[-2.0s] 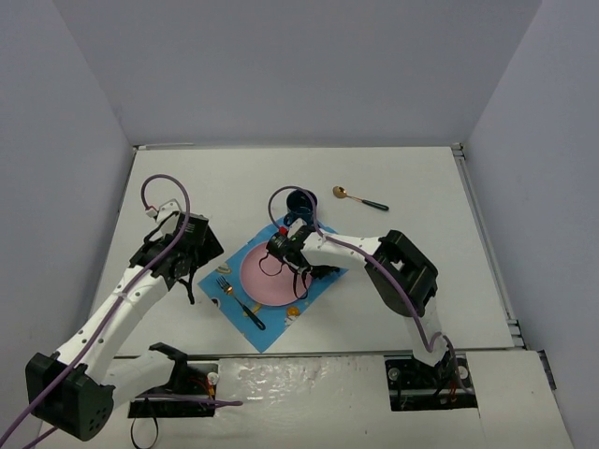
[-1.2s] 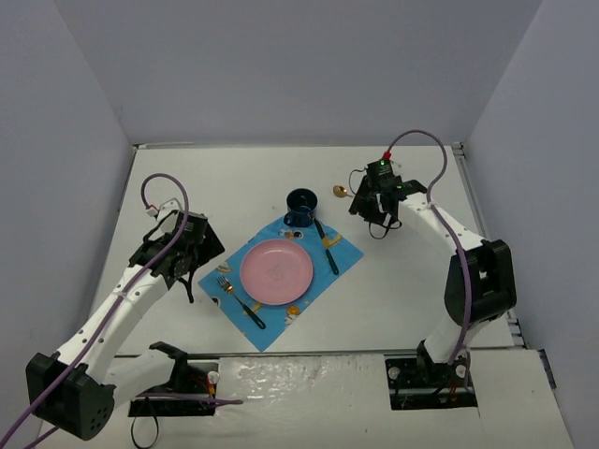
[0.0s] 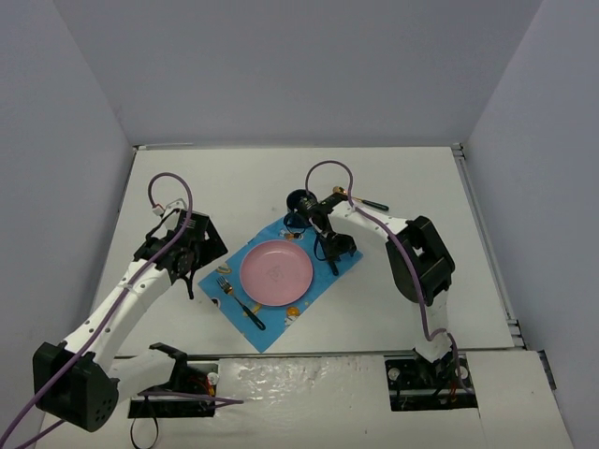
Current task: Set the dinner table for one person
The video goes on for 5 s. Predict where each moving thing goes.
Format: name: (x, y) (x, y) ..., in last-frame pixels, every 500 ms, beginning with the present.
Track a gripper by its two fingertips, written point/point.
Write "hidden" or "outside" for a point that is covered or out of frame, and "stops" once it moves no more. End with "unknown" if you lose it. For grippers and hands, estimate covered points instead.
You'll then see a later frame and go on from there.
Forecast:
gold knife with dark handle: (327, 247) (327, 247) (323, 249) (318, 251) (316, 248) (314, 247) (310, 249) stops
robot's right gripper: (337, 259)/(345, 256) (327, 264)/(334, 261) (327, 266)/(329, 265) (325, 269)/(327, 268) (325, 266)/(327, 265) (320, 265)/(322, 264) (316, 267)/(318, 265) (313, 266)/(315, 265) (318, 260)/(332, 251) (365, 206)/(378, 208) (360, 190)/(371, 192)

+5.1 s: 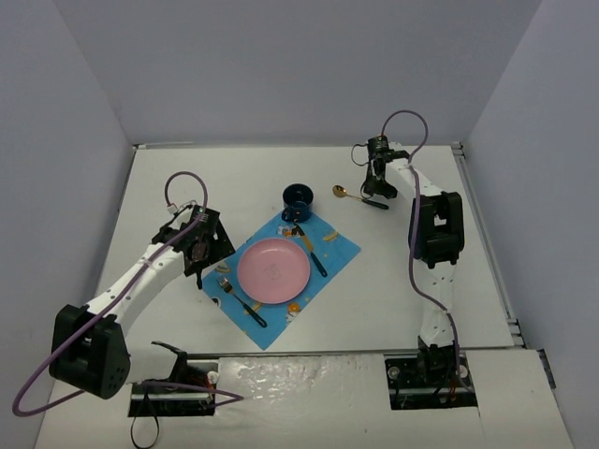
gold spoon with dark handle: (360, 197) (360, 197) (355, 210) (358, 213) (359, 213) (361, 214) (361, 214) (361, 214) hidden (361, 212) (354, 219)
robot's left gripper: (203, 266)/(227, 254) (203, 266)/(227, 254) (203, 266)/(227, 254) (202, 265)/(226, 253) (202, 265)/(226, 253) (197, 265)/(222, 254) (196, 264)/(221, 253) (192, 264)/(217, 252) stops
robot's right gripper: (372, 193)/(383, 195) (377, 199)/(388, 201) (357, 223)/(369, 224) (353, 207)/(364, 209) (323, 204)/(333, 210) (316, 202)/(326, 209) (325, 201)/(339, 208) (334, 223)/(348, 230) (346, 229)/(358, 236) (355, 227)/(357, 228) (356, 234)/(359, 234)

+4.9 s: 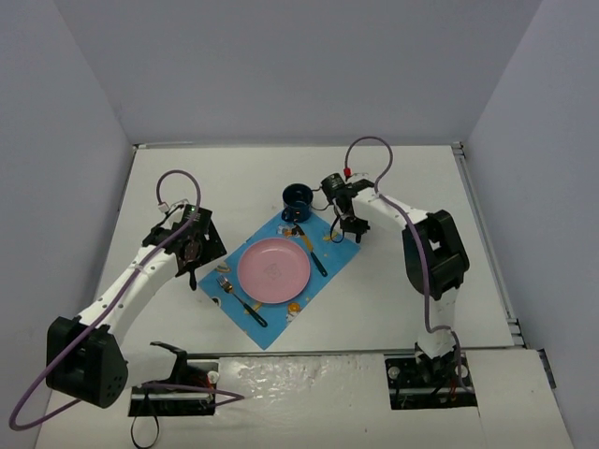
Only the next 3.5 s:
gold spoon with dark handle: (357, 216) (345, 229) (326, 238) (317, 243) (317, 242) (319, 247) stops
robot's left gripper: (192, 267)/(217, 255) (188, 263)/(212, 248) (188, 264)/(212, 249) (188, 265)/(212, 250) (187, 265)/(211, 250) (187, 264)/(211, 250) (198, 258)/(219, 244) (180, 251)/(201, 238)
robot's right gripper: (355, 232)/(357, 232) (346, 246)/(349, 245) (323, 255)/(325, 255) (316, 259)/(318, 259) (320, 257)/(322, 257) (320, 250)/(341, 244) (353, 195)/(382, 200) (357, 193)/(391, 200)

